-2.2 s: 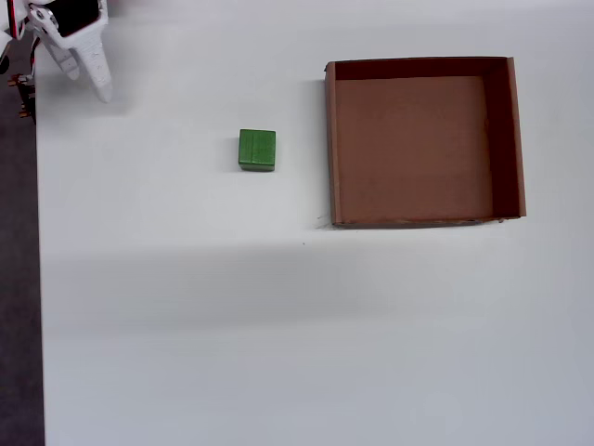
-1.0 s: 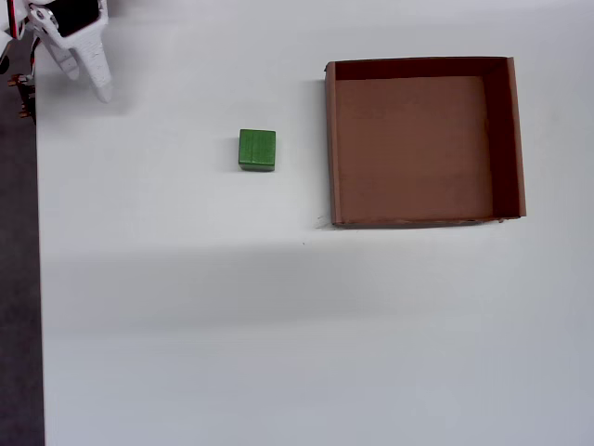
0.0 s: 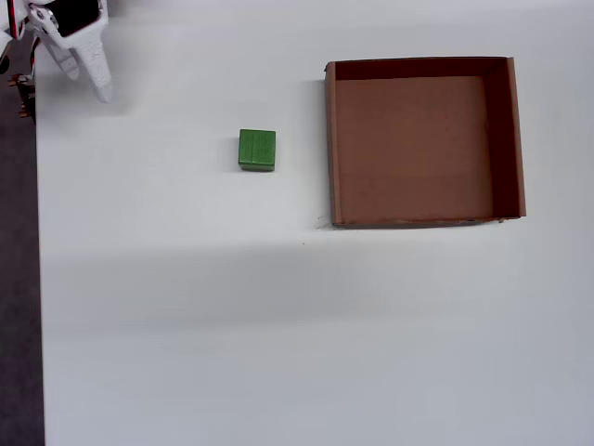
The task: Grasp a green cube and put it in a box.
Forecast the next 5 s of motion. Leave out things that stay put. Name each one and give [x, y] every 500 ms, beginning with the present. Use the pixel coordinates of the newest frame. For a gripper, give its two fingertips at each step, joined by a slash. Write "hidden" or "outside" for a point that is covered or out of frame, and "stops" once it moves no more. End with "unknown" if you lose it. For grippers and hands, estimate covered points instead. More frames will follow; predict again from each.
gripper: [80, 70]/[89, 83] [91, 96]/[102, 108] [103, 109]/[117, 120] [145, 121]/[163, 130] [182, 138]/[201, 145] [193, 155]/[211, 162] [193, 154]/[218, 164] [208, 170]/[238, 184] [233, 169]/[264, 179] [237, 152]/[268, 162] [235, 145]/[265, 154]

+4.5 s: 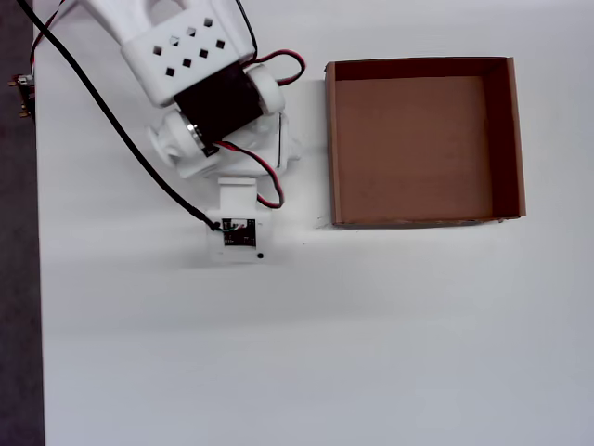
green cube: hidden hidden hidden hidden [255, 146] [272, 121] [300, 79] [328, 75] [346, 82] [364, 88] [372, 93]
gripper: [237, 152]/[268, 162] [235, 145]/[265, 154] [231, 138]/[248, 144] [228, 135]/[238, 138] [229, 136]/[240, 139] [241, 127]/[252, 130] [277, 70]/[289, 70] [307, 67]/[319, 66] [336, 69]/[347, 67] [358, 82]/[369, 80] [354, 86]/[365, 84]

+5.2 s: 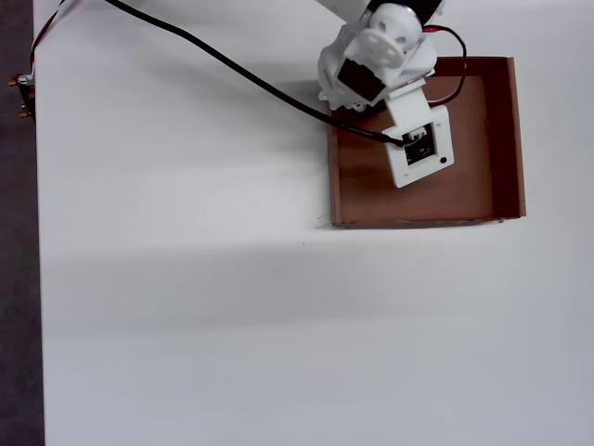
gripper: [355, 90]/[365, 89] [357, 92]/[367, 90] [358, 93]/[375, 90] [359, 90]/[378, 87] [253, 96]/[273, 99] [119, 101]/[135, 112] [90, 86]/[101, 97] [93, 82]/[103, 93] [94, 76]/[103, 87] stops

